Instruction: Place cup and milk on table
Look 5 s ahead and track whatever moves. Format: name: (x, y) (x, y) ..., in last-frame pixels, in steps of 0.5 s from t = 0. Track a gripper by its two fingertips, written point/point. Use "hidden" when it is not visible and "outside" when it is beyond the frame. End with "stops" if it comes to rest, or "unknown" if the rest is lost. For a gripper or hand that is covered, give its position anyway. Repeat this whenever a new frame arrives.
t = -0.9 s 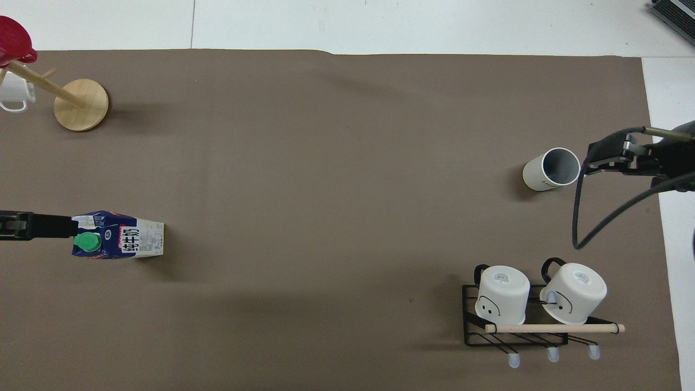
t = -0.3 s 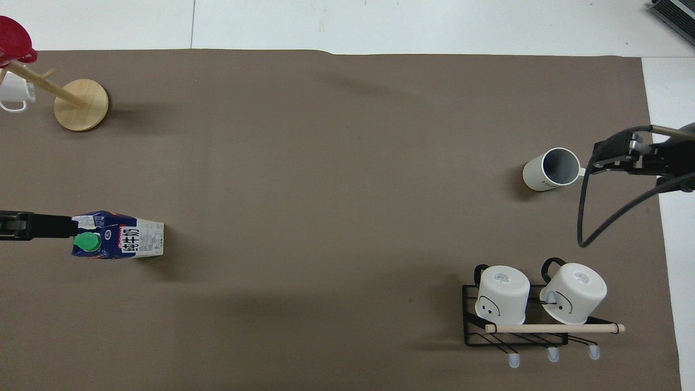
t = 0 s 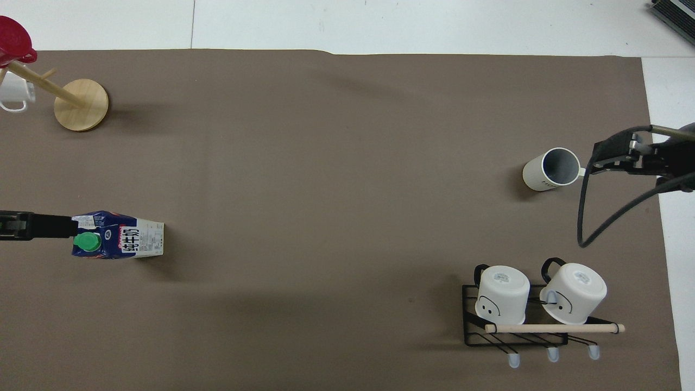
white mug with grey interior: (552, 169) (552, 169) (552, 169) (552, 169) (552, 169) (552, 169) (552, 169) (551, 166) (537, 157) (435, 168) (388, 178)
robot's right gripper: (656, 188)/(595, 171) (656, 187)/(595, 170) (660, 186)/(599, 170) (652, 166)/(594, 153) (605, 158)/(556, 151) (575, 162)/(533, 157) (549, 166)/(516, 162) (529, 162)/(526, 162) (508, 153)/(506, 153) (412, 165)/(410, 164) (331, 188)/(328, 188)

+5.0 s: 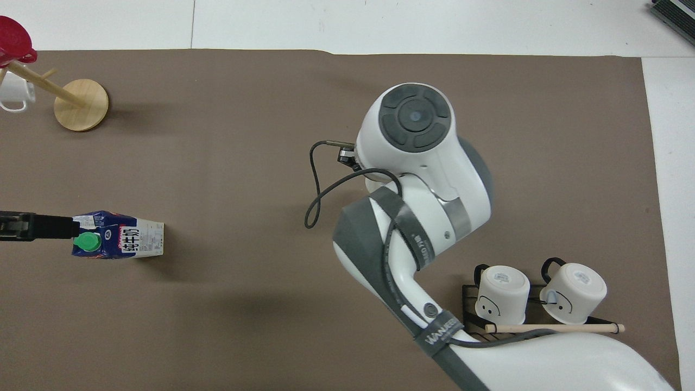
white mug with grey interior: (384, 179) (316, 215) (318, 212) (320, 211) hidden (320, 211) stops
blue milk carton with green cap: (118, 236) (118, 236) (118, 236) (118, 236) (118, 236) (120, 234) (129, 228) (192, 220) (230, 214) (240, 212) (241, 212)
robot's left gripper: (80, 229)/(17, 226) (73, 233)/(10, 232) (84, 229)/(24, 230) (96, 224)/(43, 223) (117, 227)/(69, 223) (112, 228)/(84, 225) (111, 225)/(91, 223) (194, 210)/(173, 211) (236, 206)/(217, 206) (245, 203)/(215, 204) (193, 197)/(136, 198)
robot's right gripper: (326, 191)/(324, 191) (296, 211)/(294, 210) (304, 207)/(302, 207) (317, 208)/(292, 199) (340, 186)/(299, 168) (430, 168)/(383, 145) (543, 164)/(490, 143) (619, 168)/(563, 149) (639, 167)/(579, 150) (636, 171)/(576, 158) (635, 170)/(574, 158)

